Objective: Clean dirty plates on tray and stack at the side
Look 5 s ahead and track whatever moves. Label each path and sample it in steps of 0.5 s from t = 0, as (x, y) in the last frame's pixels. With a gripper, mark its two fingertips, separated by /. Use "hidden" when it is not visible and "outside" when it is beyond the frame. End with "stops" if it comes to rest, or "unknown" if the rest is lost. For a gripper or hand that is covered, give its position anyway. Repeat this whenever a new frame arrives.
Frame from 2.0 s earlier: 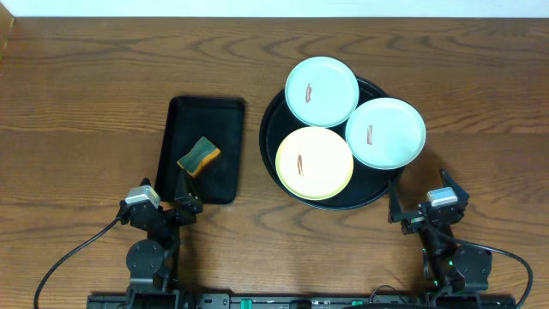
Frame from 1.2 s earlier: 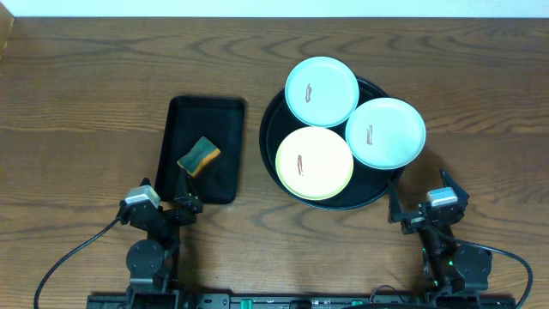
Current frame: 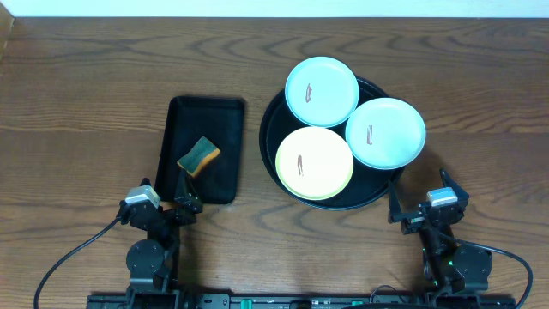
green and yellow sponge: (199, 157) (199, 157) (199, 157) (199, 157) (199, 157) (200, 161) (201, 164) (202, 167) (204, 169) stops
robot's left gripper: (147, 180)/(183, 171) (147, 180)/(183, 171) (148, 177)/(184, 170) (138, 161)/(177, 155) (142, 147)/(182, 136) (176, 151)/(206, 146) (200, 154)/(211, 155) (197, 157)/(209, 157) (194, 171)/(210, 169) (200, 172)/(213, 170) (200, 162)/(210, 161)
robot's right gripper: (390, 182)/(438, 170) (390, 182)/(438, 170) (384, 183)/(431, 168) (383, 165)/(432, 138) (374, 109)/(415, 95) (359, 117)/(392, 108) (352, 121)/(384, 112) stops

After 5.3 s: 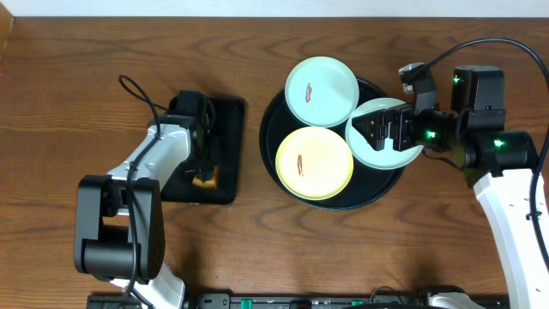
green and yellow sponge: (206, 172) (208, 164) (208, 155) (212, 140) (250, 129) (286, 133) (307, 153) (303, 160) (290, 161) (294, 156) (299, 154)
robot's left gripper: (205, 164)/(208, 164) (196, 164)/(214, 163) (206, 177)/(208, 177) (209, 141)/(211, 141) (247, 132)/(249, 132) (288, 135)/(290, 135) (312, 157)/(313, 156) (295, 161)/(296, 161) (277, 162)/(278, 161) (289, 157)/(290, 157) (296, 155)/(298, 155)
robot's right gripper: (353, 122)/(386, 113) (353, 123)/(386, 114) (358, 135)/(377, 134) (358, 165)/(376, 167) (344, 170)/(351, 170) (347, 167)/(347, 167) stops

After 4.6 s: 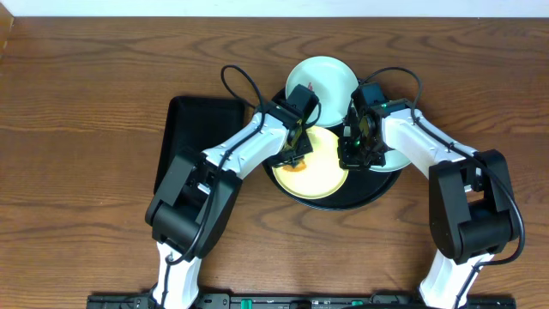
green and yellow sponge: (296, 154) (299, 154) (287, 157) (277, 151) (251, 139) (214, 154) (211, 162) stops
yellow plate: (311, 162) (311, 162) (309, 162) (305, 162) (307, 164) (307, 164) (308, 165) (307, 164) (283, 134) (250, 110) (222, 102)
robot's left gripper: (293, 156)/(295, 156) (292, 156)/(293, 156) (276, 156)/(278, 156) (267, 149)/(269, 149) (229, 133)/(231, 133) (207, 154)/(209, 153) (195, 159)/(208, 156) (162, 149)/(194, 136) (156, 150)/(192, 136) stops
robot's right gripper: (346, 167)/(346, 167) (346, 167)/(346, 167) (345, 168)/(345, 168) (341, 170)/(341, 170) (344, 170)/(344, 170) (344, 169)/(344, 169) (344, 166)/(344, 166) (342, 160)/(342, 160) (328, 119)/(328, 119) (250, 100)/(250, 100) (244, 80)/(244, 80)

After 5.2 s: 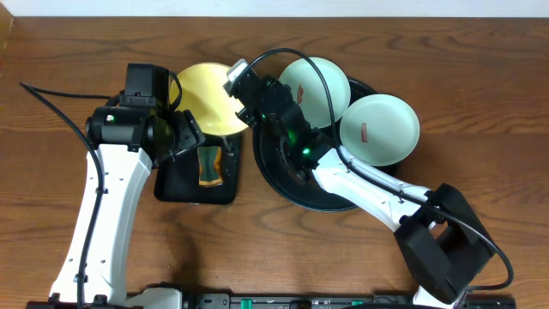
yellow plate: (211, 99) (214, 92) (216, 87) (244, 84) (310, 104) (444, 105) (487, 144) (484, 142) (481, 140) stops
pale green plate: (379, 130) (379, 130) (379, 130) (379, 130) (379, 130) (379, 130) (379, 129) (381, 127) (382, 126) (373, 132) (335, 151)
robot's right gripper: (244, 75)/(244, 75) (244, 69)/(244, 69) (243, 67)/(243, 67) (280, 71)/(280, 71) (345, 77)/(345, 77) (495, 128)/(495, 128) (519, 166)/(519, 166) (495, 121)/(512, 136) (411, 119)/(431, 122) (421, 131)/(421, 131) (367, 143)/(367, 143)

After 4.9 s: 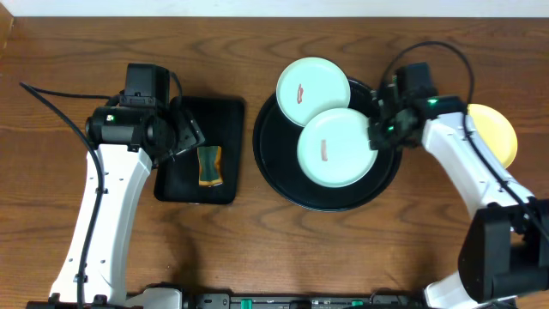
green and yellow sponge: (210, 166) (210, 166) (210, 166) (210, 166) (210, 167) (210, 167) (211, 170) (215, 165) (221, 153) (228, 141) (246, 143)
pale green plate: (337, 148) (324, 164) stops
robot's left gripper: (156, 151)/(192, 136) (156, 151)/(192, 136) (157, 148)/(193, 133) (180, 163)/(210, 152) (205, 156)/(207, 155) (193, 158)/(214, 154) (212, 172)/(214, 171) (201, 158)/(218, 156) (209, 155)/(218, 154) (212, 160)/(213, 159) (284, 131)/(286, 131)
robot's right gripper: (376, 137)/(376, 137) (352, 154)/(365, 153) (359, 156)/(359, 156) stops

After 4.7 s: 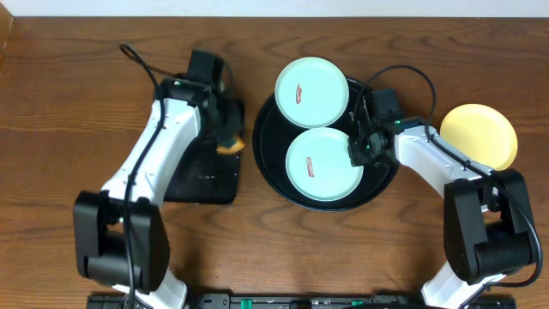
green and yellow sponge: (230, 136) (256, 147) (282, 157) (307, 163) (321, 154) (306, 164) (280, 158) (229, 144) (211, 155) (197, 164) (197, 164)
pale green plate: (324, 164) (324, 164) (323, 163) (322, 163) (322, 162) (321, 162) (321, 162) (320, 162) (317, 160) (304, 154) (243, 130)
robot's left gripper: (230, 129)/(231, 129) (309, 144)/(311, 144) (321, 158)/(322, 158) (296, 158)/(297, 158) (326, 151)/(327, 151) (294, 160)/(295, 160) (272, 150)/(274, 149) (205, 139)/(207, 138) (185, 157)/(201, 152) (160, 147)/(195, 133) (161, 147)/(196, 133)
robot's right gripper: (358, 154)/(358, 154) (358, 155)/(358, 155) (358, 156)/(358, 156) (358, 157)/(358, 157) (358, 157)/(358, 157) (358, 157)/(358, 157) (356, 158)/(356, 158) (357, 158)/(357, 158) (356, 158)/(357, 157) (346, 132)/(346, 132) (272, 94)/(272, 94)

